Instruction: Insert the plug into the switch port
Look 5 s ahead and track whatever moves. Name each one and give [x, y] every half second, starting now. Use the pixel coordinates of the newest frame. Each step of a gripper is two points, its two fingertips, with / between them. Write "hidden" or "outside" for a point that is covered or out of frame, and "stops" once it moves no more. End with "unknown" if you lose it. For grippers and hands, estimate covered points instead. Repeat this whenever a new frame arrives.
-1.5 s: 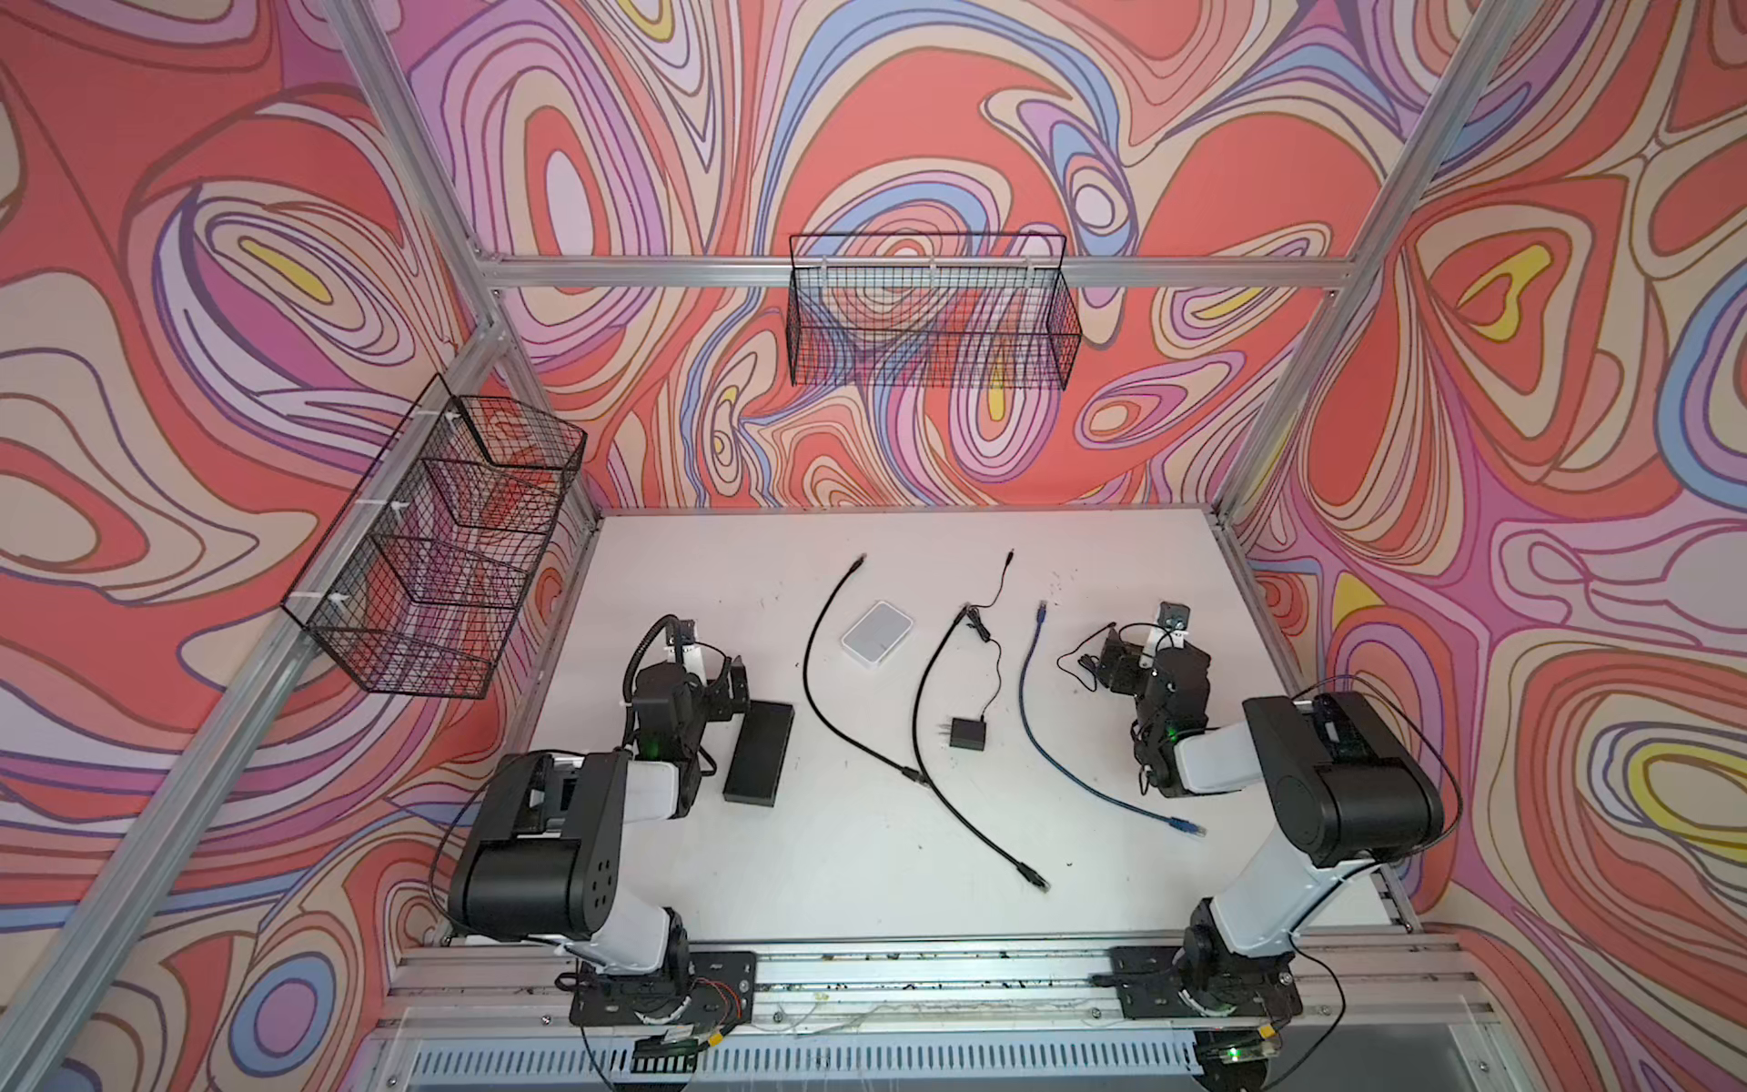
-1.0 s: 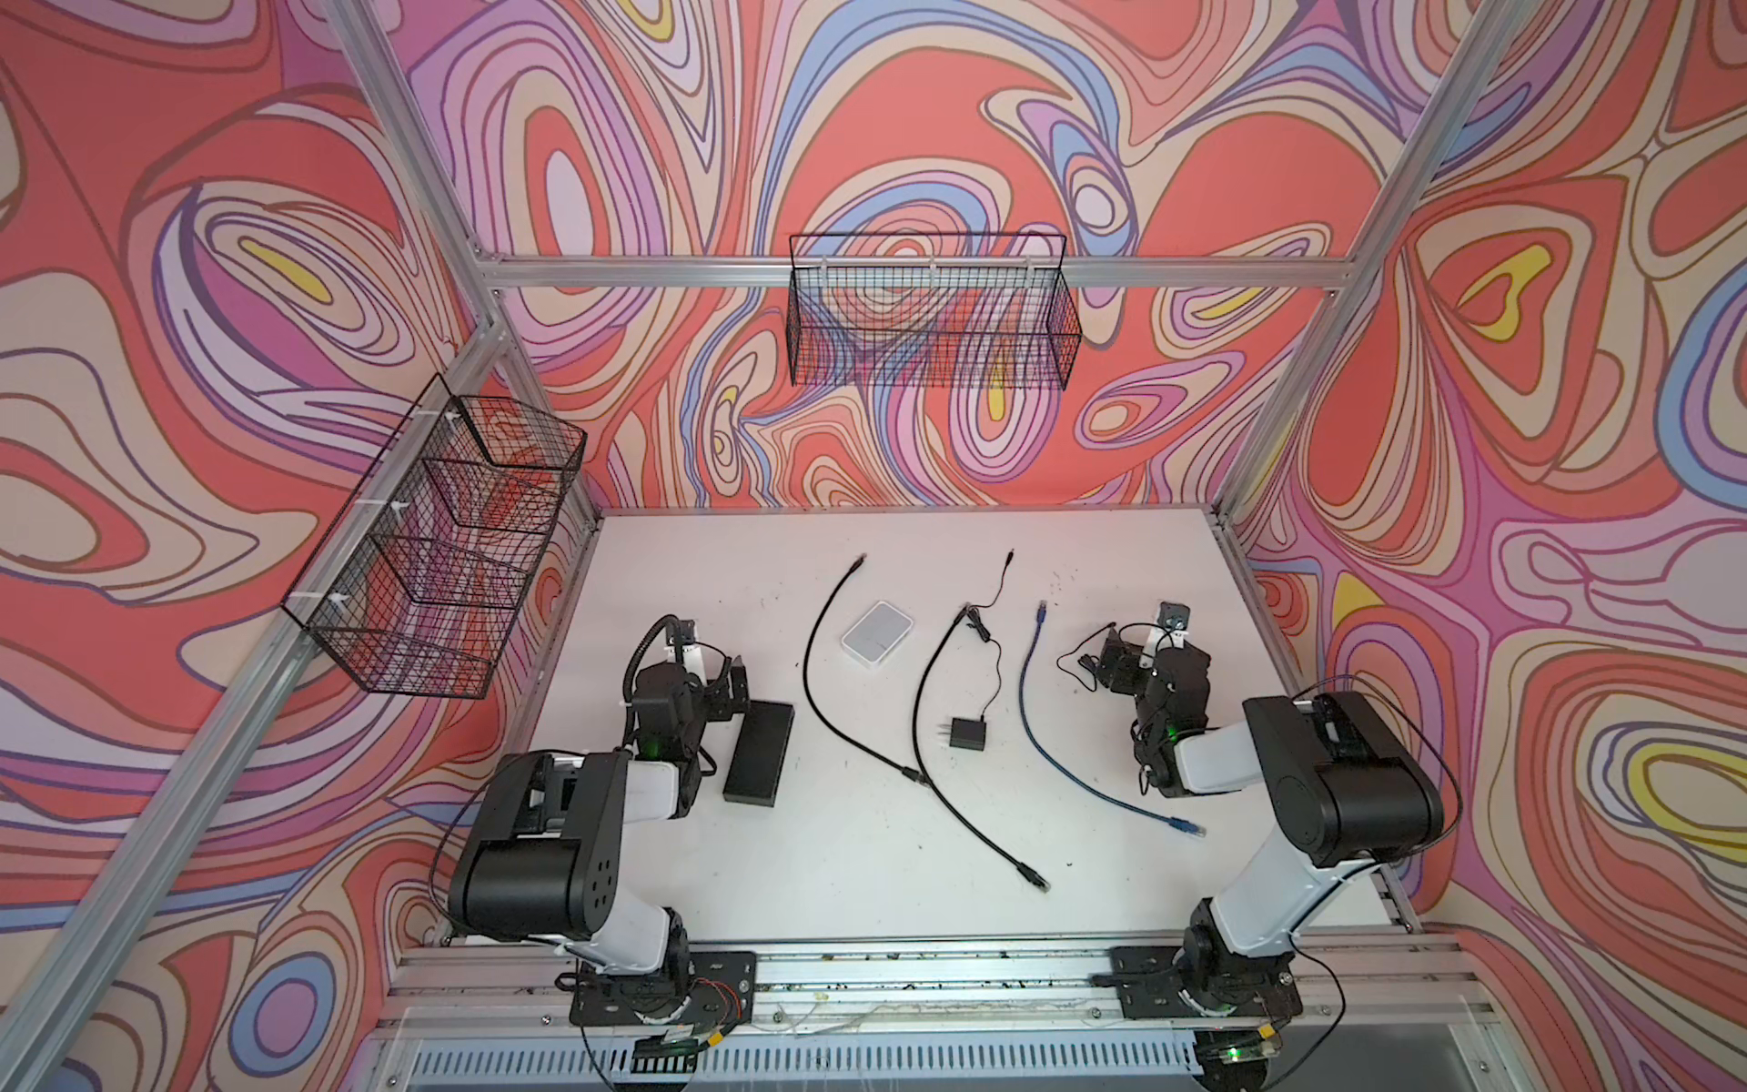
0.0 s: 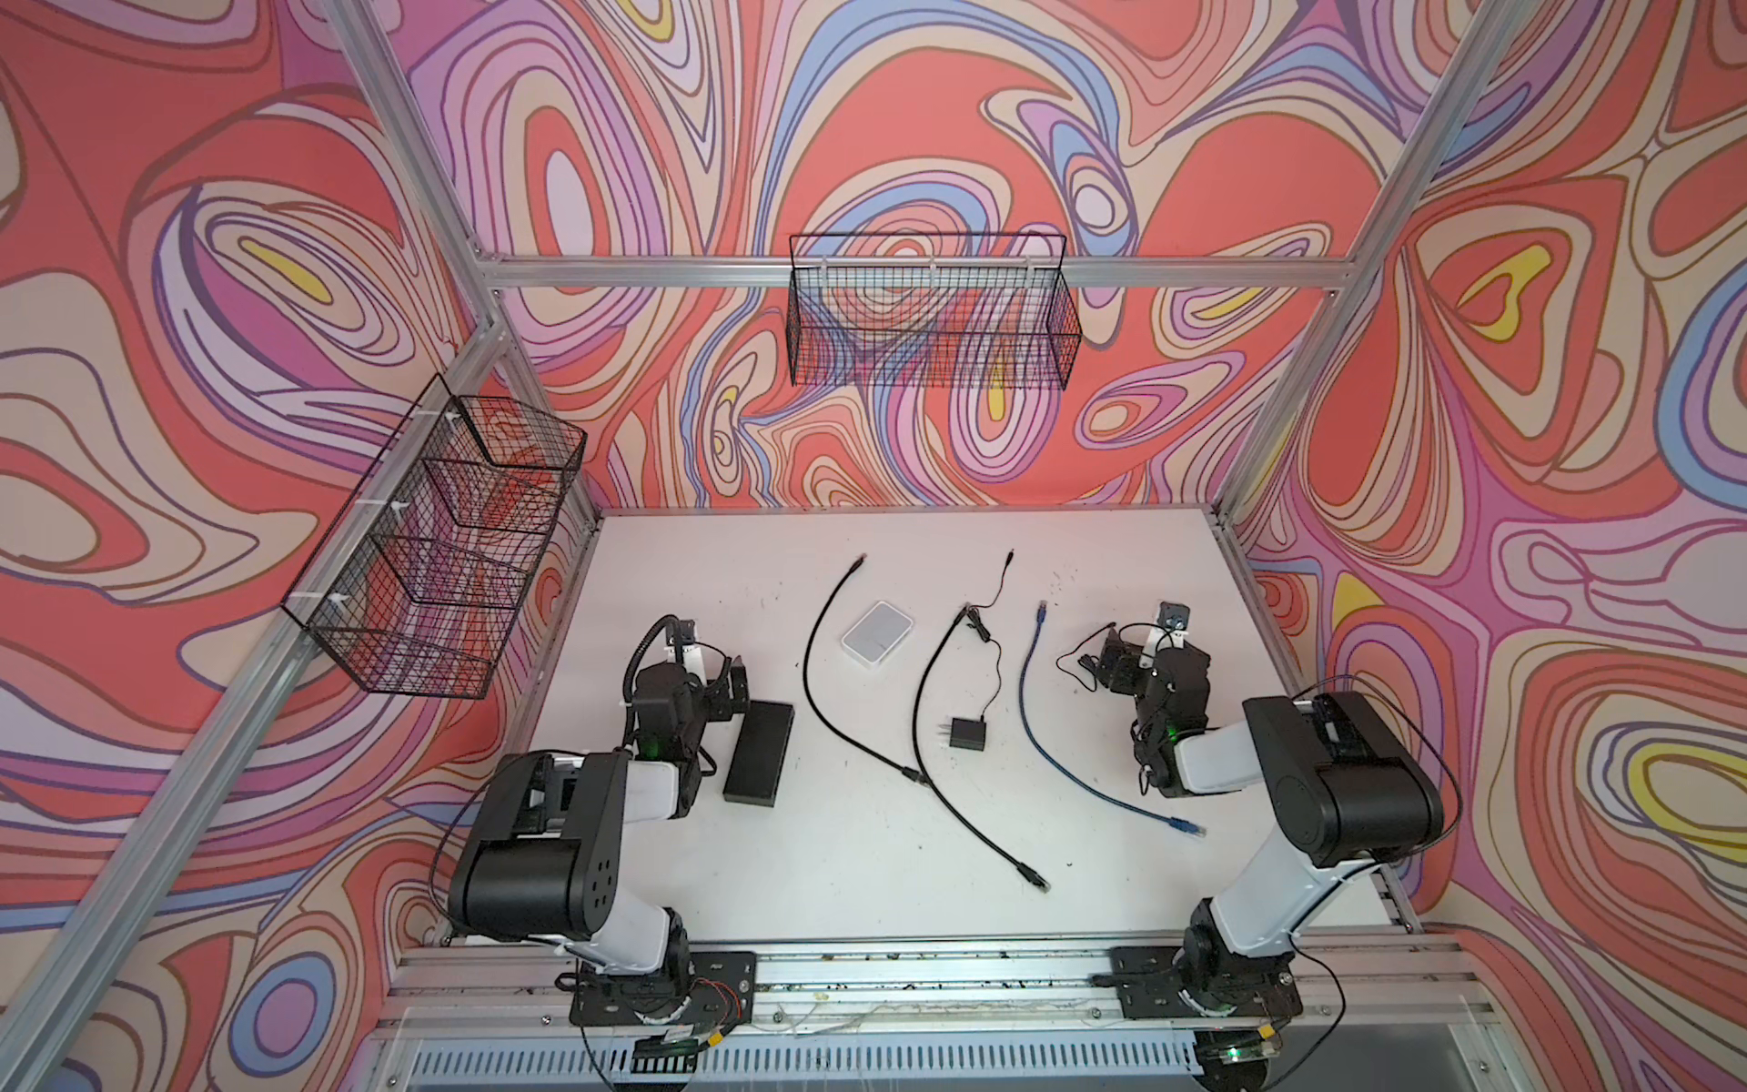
black network switch: [759, 751] [759, 751] [759, 751] [759, 751] [759, 751] [759, 751] [760, 751] [777, 744] [853, 711] [910, 702] [925, 698]
robot's left gripper: [675, 661]/[739, 660] [682, 643]/[747, 645] [712, 644]/[780, 639] [719, 737]/[784, 715] [728, 766]/[792, 744] [725, 774]/[791, 756] [731, 769]/[784, 758] [750, 766]/[794, 763] [824, 711]/[867, 726] [883, 691]/[922, 721] [891, 692]/[929, 725]
robot's right gripper: [1111, 632]/[1174, 642] [1120, 611]/[1186, 622] [1099, 614]/[1159, 631] [1052, 673]/[1111, 686] [1037, 688]/[1095, 702] [1036, 692]/[1092, 705] [1039, 702]/[1090, 714] [1032, 703]/[1080, 713] [1004, 663]/[1043, 672] [951, 647]/[979, 654] [938, 653]/[963, 659]

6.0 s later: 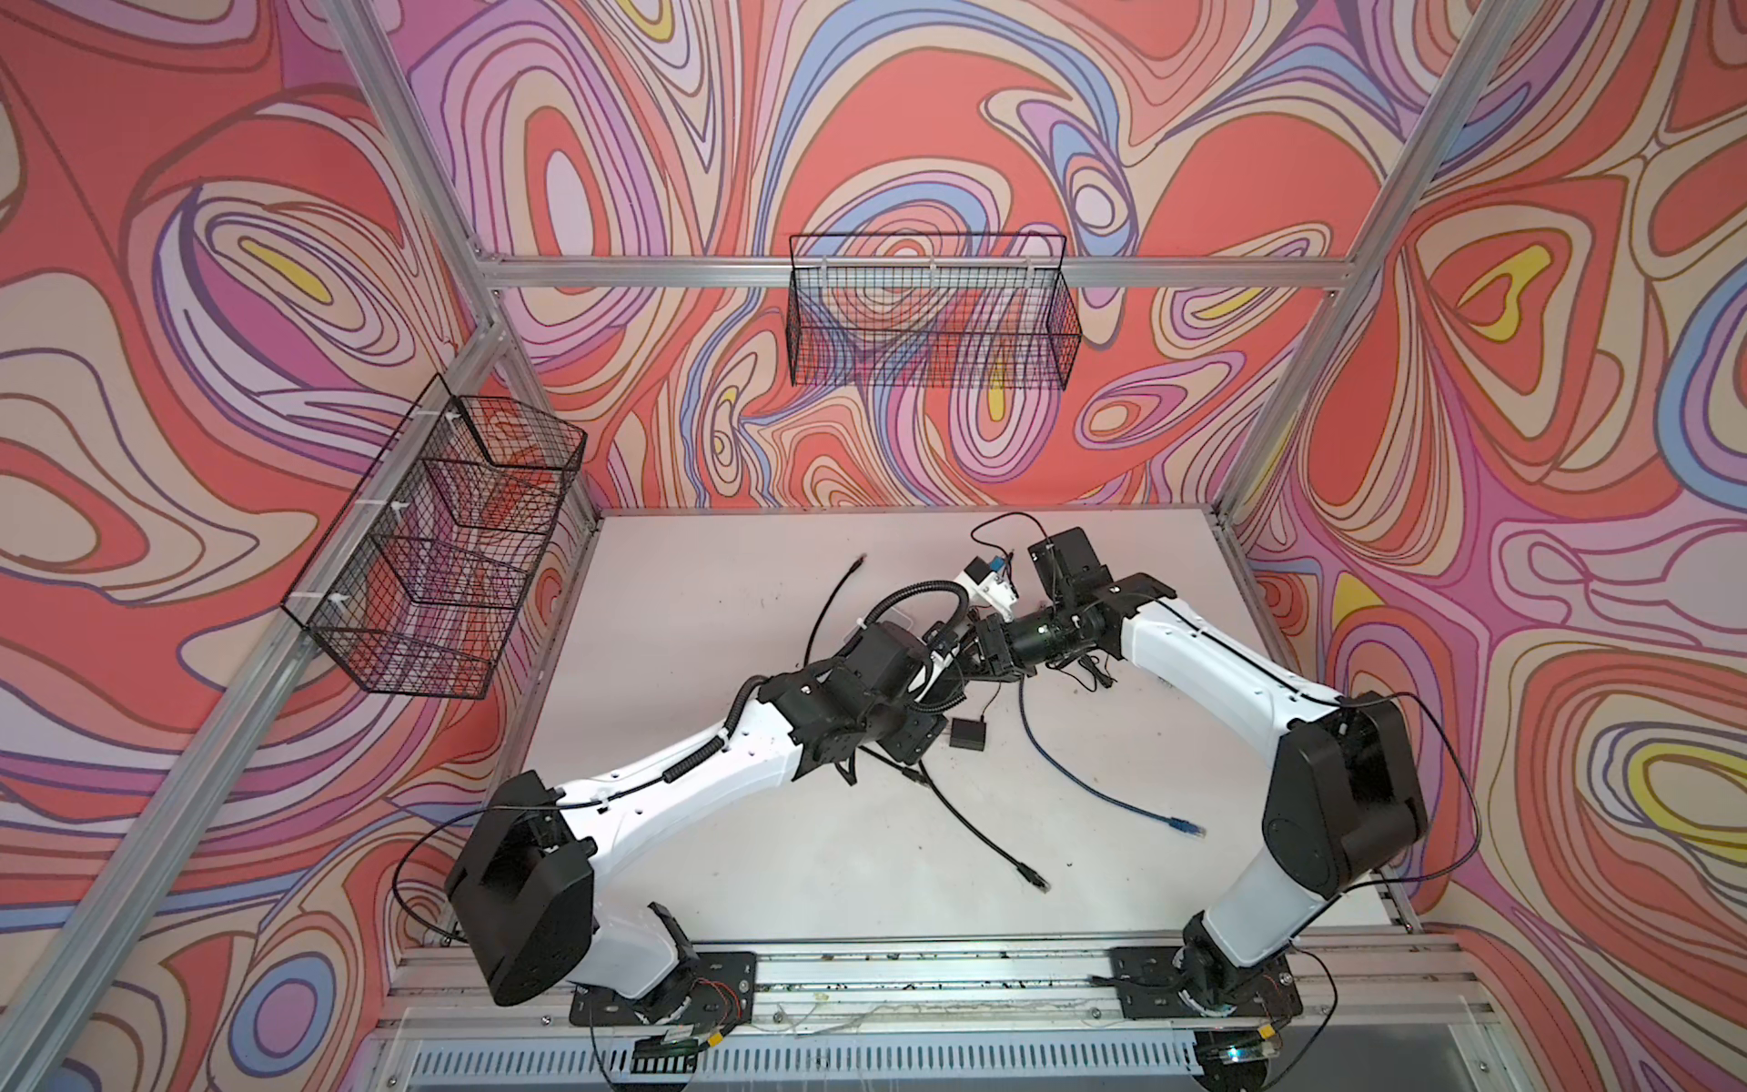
black network switch: [936, 691] [946, 624] [947, 578] [906, 586] [890, 588] [885, 585] [887, 591] [887, 608] stops
robot's left gripper: [897, 685]/[939, 723] [851, 651]/[919, 667] [854, 656]/[910, 640] [890, 623]/[926, 598] [879, 612]/[898, 592] [888, 608]/[898, 593] [896, 601]/[901, 592] [897, 623]/[902, 615] [909, 633]/[914, 625] [908, 627]/[913, 616] [902, 617]/[908, 601]
robot's right gripper: [937, 672]/[945, 675] [964, 600]/[973, 602] [977, 576]/[980, 583] [926, 595]/[927, 602] [916, 597]/[916, 604] [904, 605]/[904, 612] [905, 606]/[905, 621] [929, 616]/[943, 636] [925, 628]/[935, 640] [922, 618]/[925, 626] [914, 615]/[917, 620]

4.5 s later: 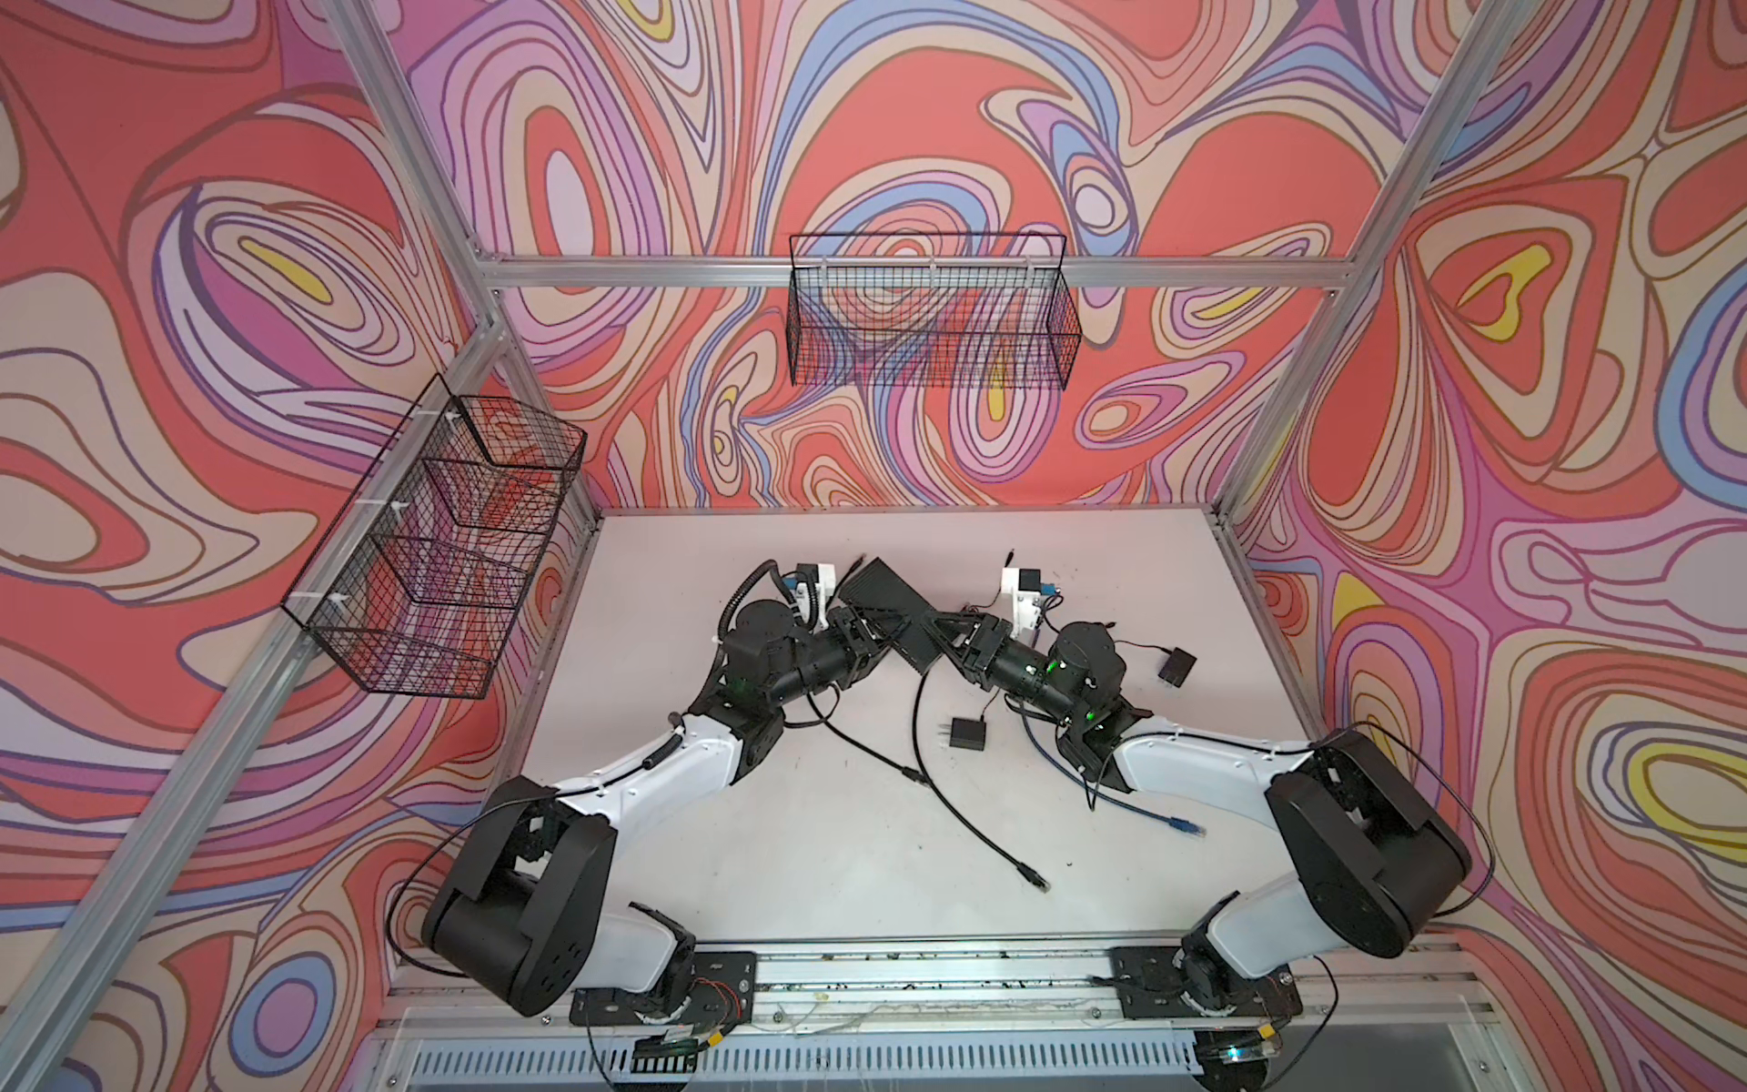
black network switch: [893, 614] [887, 612] [885, 606] [887, 601] [887, 603] [865, 617] [857, 636] [849, 656] stops
robot's left gripper: [908, 627]/[913, 616] [902, 617]/[908, 601] [902, 611]/[907, 596] [903, 603]/[906, 592] [901, 603]/[903, 594] [876, 618]/[878, 608] [863, 645]/[869, 636] [853, 665]/[862, 656] stops
robot's right gripper: [922, 618]/[925, 626] [914, 615]/[917, 620] [917, 608]/[919, 614] [917, 601]/[918, 609] [909, 609]/[918, 620] [951, 616]/[976, 632] [1019, 609]/[1046, 622] [1085, 623]/[1105, 634] [1089, 619]/[1108, 630] [1092, 628]/[1109, 638] [1099, 629]/[1113, 638]

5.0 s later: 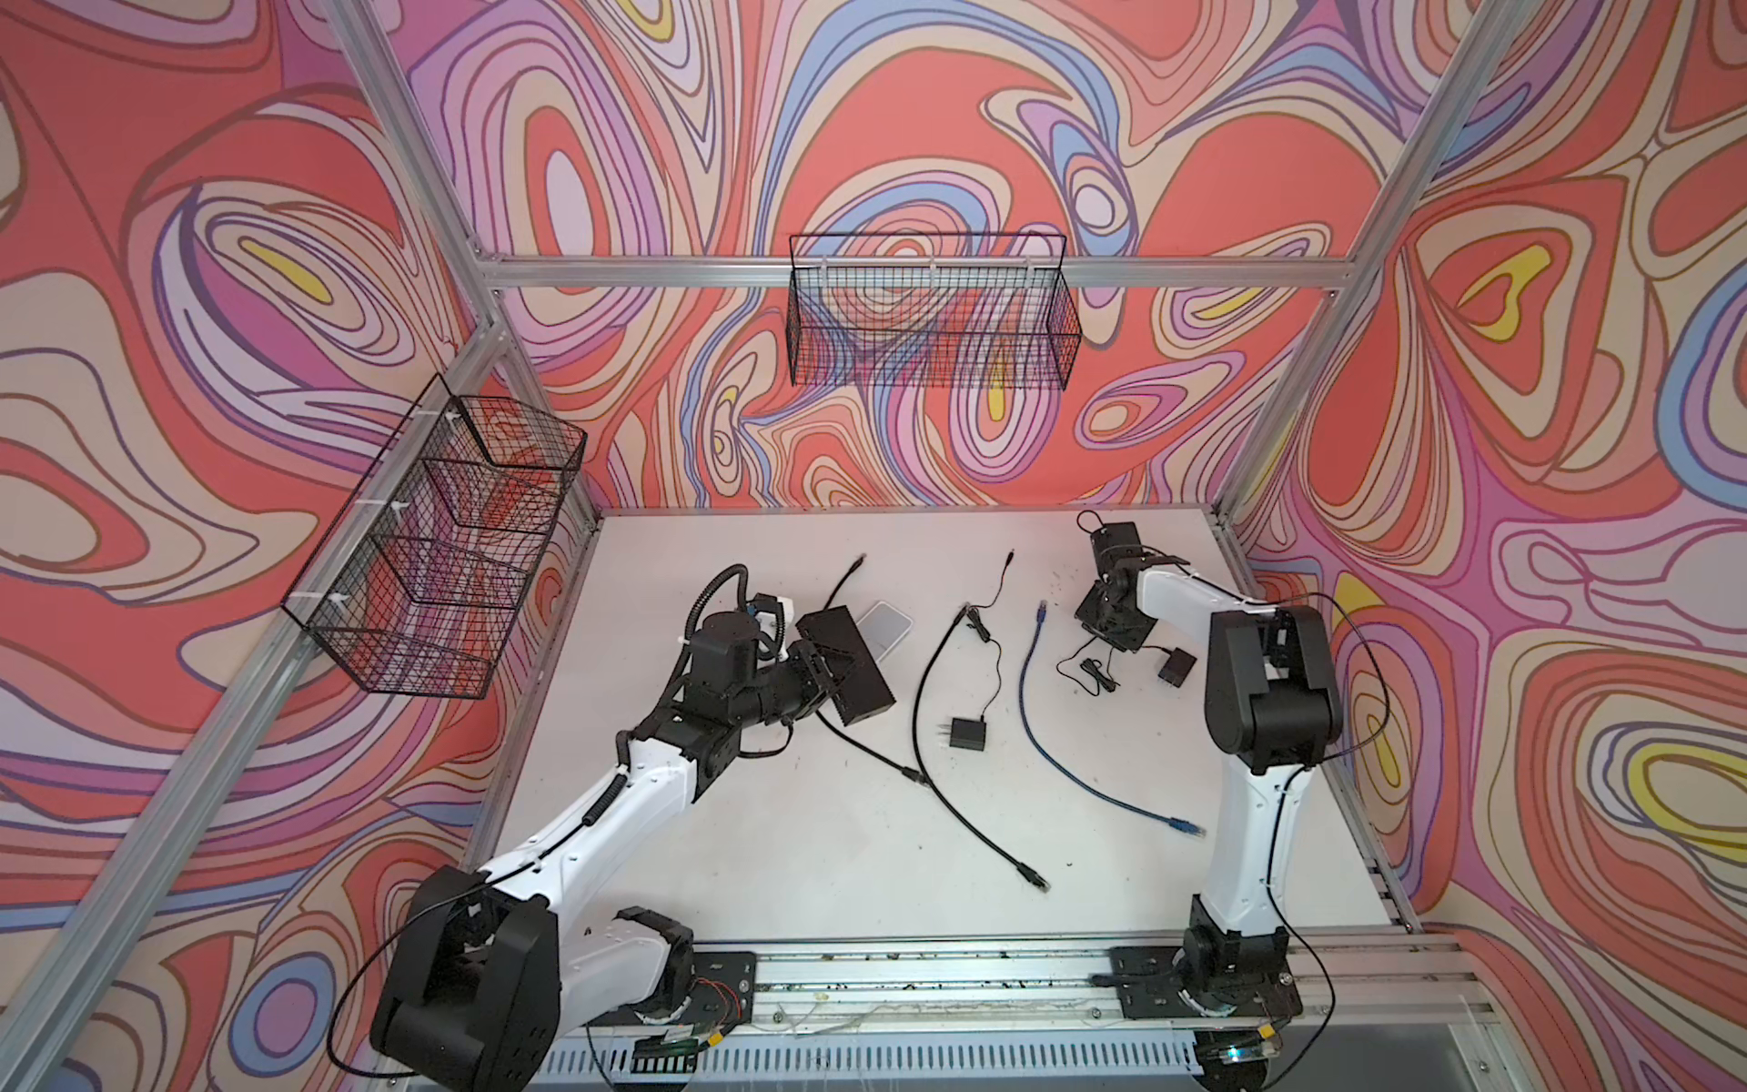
black network switch: [846, 663] [844, 661] [842, 661] [841, 661] [842, 661] [846, 657] [850, 652] [865, 617] [886, 617] [906, 617] [906, 617]
black power adapter with thin cord: [1125, 663] [1125, 663] [1125, 663] [1125, 663] [1125, 663] [1123, 667] [1120, 672] [1067, 699] [1050, 710] [1032, 721] [1029, 721]
robot's left gripper: [852, 667]/[860, 659] [850, 667]/[859, 658] [848, 666]/[856, 657] [848, 667]/[856, 658] [849, 664]/[857, 655] [850, 664]/[858, 655] [854, 662]/[861, 653] [874, 621]/[881, 613] [905, 626]/[912, 617] stops
robot's right gripper: [1099, 629]/[1113, 638] [1098, 629]/[1110, 636] [1100, 624]/[1110, 630] [1103, 624]/[1111, 629] [1101, 623]/[1111, 628] [1096, 622]/[1097, 623] [1054, 589]/[1055, 590] [988, 672]/[989, 672] [967, 679]/[968, 678] [939, 694]/[940, 694] [939, 685]/[940, 685]

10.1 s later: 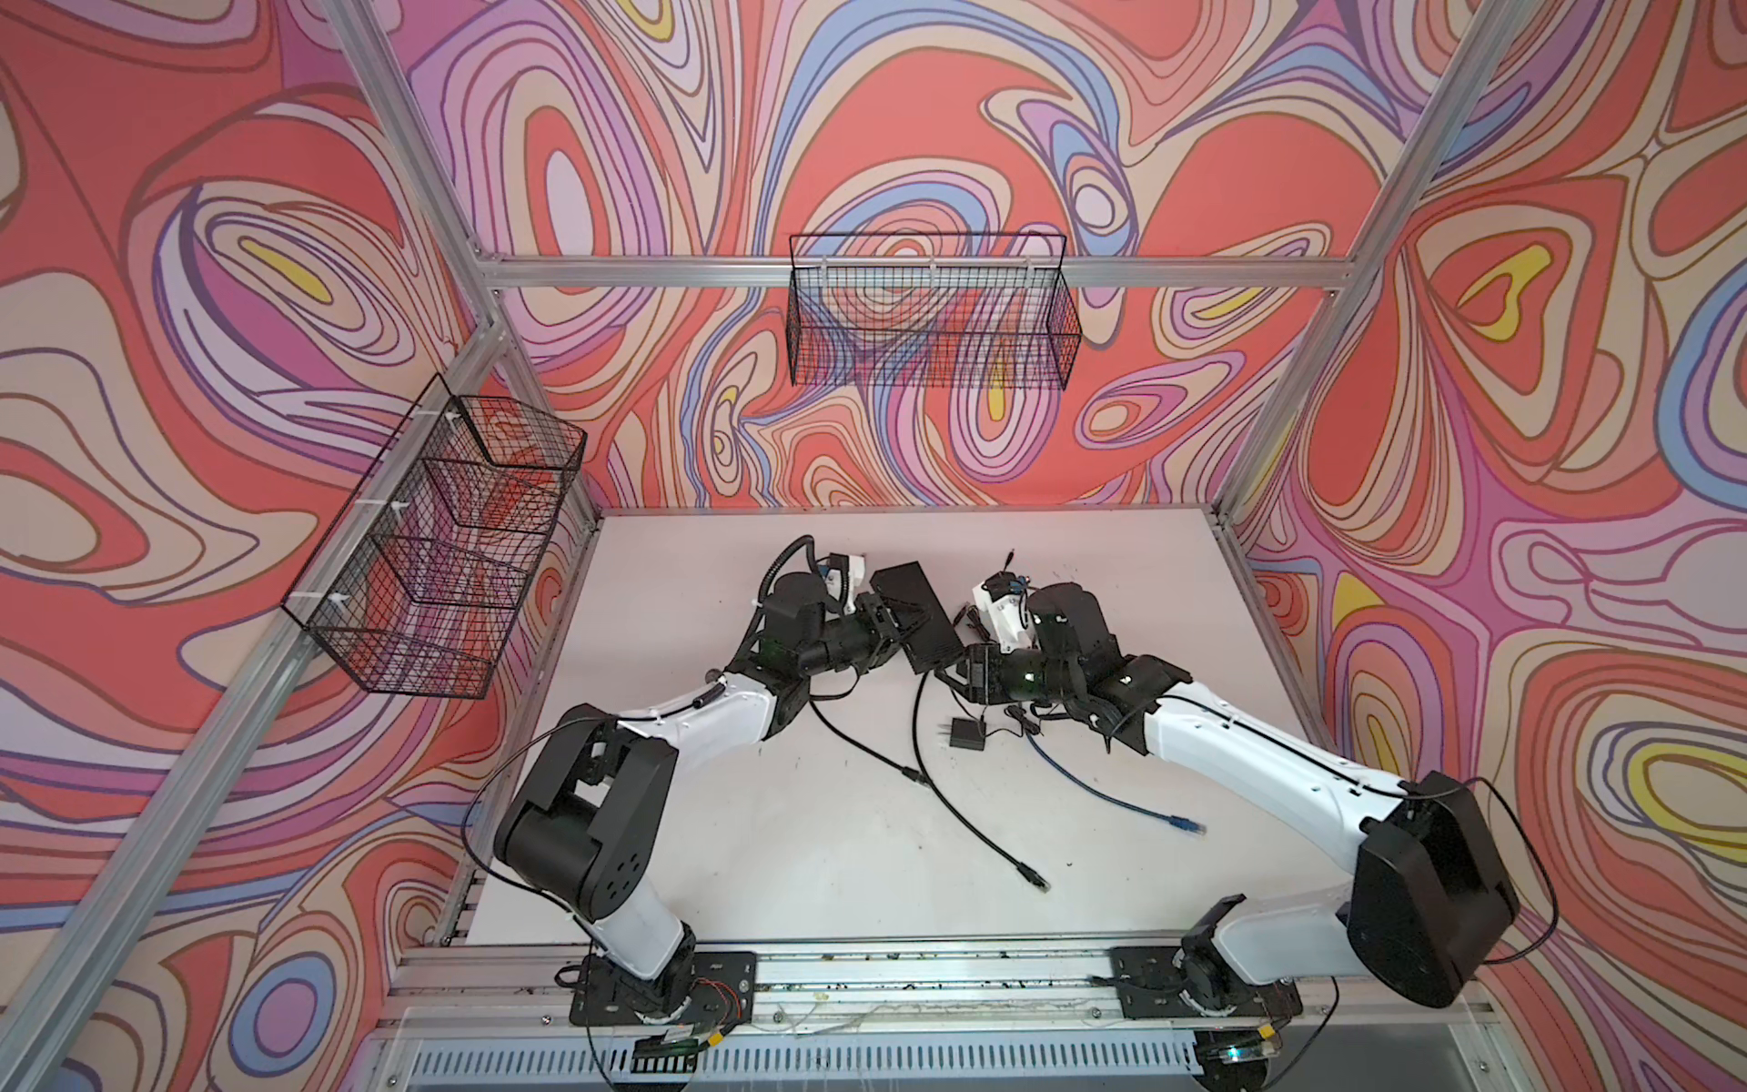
black network switch: [917, 617] [920, 627] [915, 639] [891, 668] [868, 691] [863, 715] [858, 724] [855, 726] [854, 726] [864, 729] [871, 732]
black power adapter with thin cord: [1021, 718] [1020, 721] [1013, 722] [1003, 734] [994, 759] [999, 767] [1004, 774] stops
robot's left gripper: [927, 622]/[933, 613] [930, 631]/[937, 623] [926, 643]/[933, 634] [894, 673]/[902, 664] [876, 696]/[883, 685] [867, 723]/[878, 705] [849, 740]/[869, 703] [784, 738]/[817, 692] [768, 746]/[805, 701] [777, 728]/[815, 688] [782, 732]/[821, 694]
robot's right gripper: [937, 669]/[957, 668] [957, 666]/[986, 666] [1015, 680]/[1053, 686] [1040, 696]/[1080, 703] [987, 694]/[1021, 694] [933, 713]/[967, 705] [892, 728]/[926, 717] [858, 737]/[895, 716] [856, 754]/[897, 720] [865, 754]/[894, 724] [891, 749]/[911, 707]

